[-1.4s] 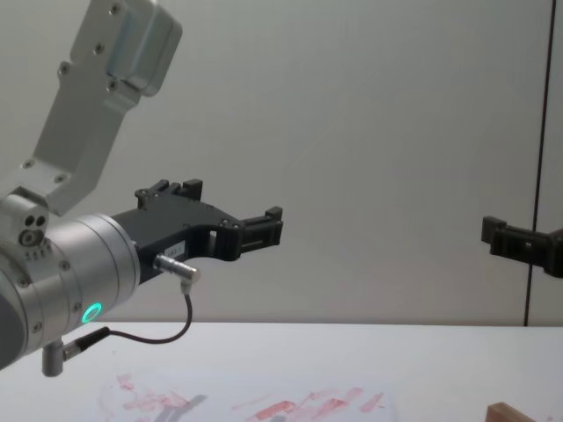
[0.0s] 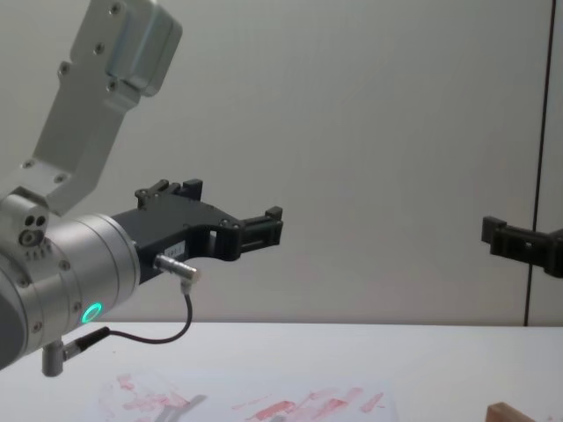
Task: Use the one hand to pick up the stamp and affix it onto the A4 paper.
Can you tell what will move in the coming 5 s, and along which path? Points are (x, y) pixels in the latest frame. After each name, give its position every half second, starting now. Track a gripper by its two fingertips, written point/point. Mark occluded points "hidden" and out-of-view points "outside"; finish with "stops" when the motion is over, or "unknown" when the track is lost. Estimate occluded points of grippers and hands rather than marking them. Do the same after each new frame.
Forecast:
wooden block stamp: (510, 418) (510, 418) (510, 418) (510, 418) (510, 418) (510, 418) (510, 418) (509, 418) (509, 418) (463, 399) (406, 375)
right gripper: (490, 229)/(561, 206) (521, 303)/(561, 282) (538, 390)/(561, 372) outside (554, 415)/(561, 400) (547, 419)/(561, 404) (546, 416)/(561, 402) (527, 419)/(547, 411) (507, 420)/(531, 420) (455, 403)/(481, 399) (395, 378)/(422, 370)

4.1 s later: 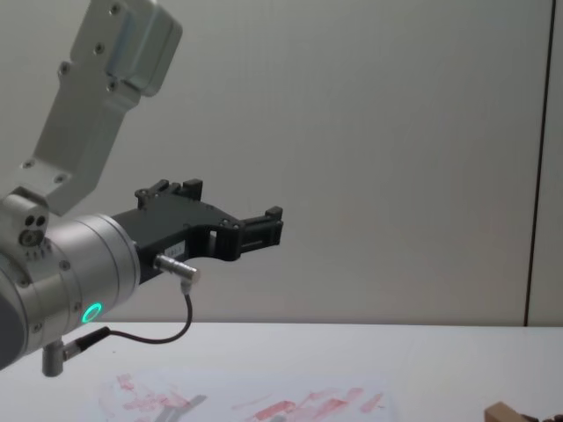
wooden block stamp: (508, 418) (452, 394) (395, 370) (343, 365) (318, 420) hidden (327, 402) (395, 334) (469, 344) (489, 373) (509, 402)
right gripper: (503, 420)/(528, 420) (443, 398)/(469, 393) (383, 374)/(410, 364) (329, 368)/(358, 357) (304, 420)/(333, 420) (289, 420)/(319, 420) (316, 406)/(346, 404) (383, 342)/(414, 332) (457, 353)/(489, 342) (478, 379)/(509, 370) (499, 406)/(528, 398)

